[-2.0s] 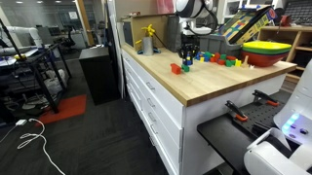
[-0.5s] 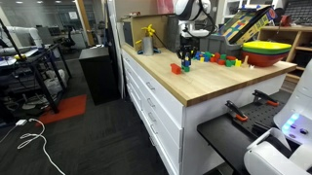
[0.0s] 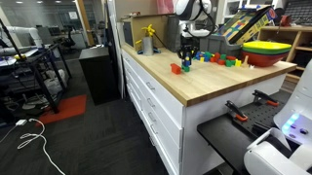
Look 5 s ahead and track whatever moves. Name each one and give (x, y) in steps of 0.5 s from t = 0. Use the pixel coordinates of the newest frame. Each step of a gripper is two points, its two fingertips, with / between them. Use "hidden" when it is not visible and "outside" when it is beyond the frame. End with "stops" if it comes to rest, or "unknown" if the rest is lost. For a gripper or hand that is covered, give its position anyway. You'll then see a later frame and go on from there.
gripper: (190, 65)/(185, 65) (190, 65)/(185, 65) (190, 65)/(185, 65) (190, 65)/(185, 66) (190, 65)/(185, 66) (191, 65)/(185, 66) (195, 64)/(182, 66) (195, 62)/(182, 64) (194, 55)/(180, 56) (192, 51)/(178, 53) (188, 56)/(174, 59)

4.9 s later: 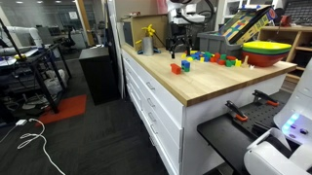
gripper: (188, 55)/(174, 58) (190, 61)/(176, 65) (190, 65)/(177, 68) (188, 65)/(175, 68) stops

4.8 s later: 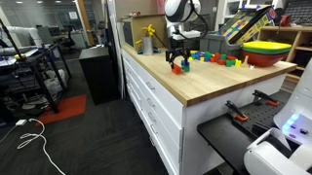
gripper: (186, 65)/(173, 68) (184, 65)/(172, 67) (182, 62)/(169, 63) (182, 63)/(169, 64) (181, 63)/(169, 65) (181, 63)/(169, 65) (182, 64)/(170, 66) (182, 64)/(170, 66) (183, 64)/(170, 66) (183, 63)/(171, 66) (178, 62)/(165, 63)

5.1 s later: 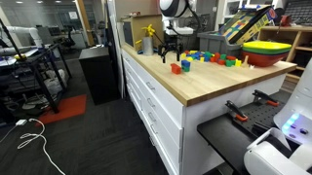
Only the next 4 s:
gripper: (178, 61)/(165, 63) (183, 58)/(170, 60) (187, 58)/(174, 59) (190, 60)/(178, 62) (192, 62)/(179, 64) (193, 63)/(180, 65) (192, 61)/(179, 62) (197, 44)/(183, 46) (203, 29)/(188, 31)

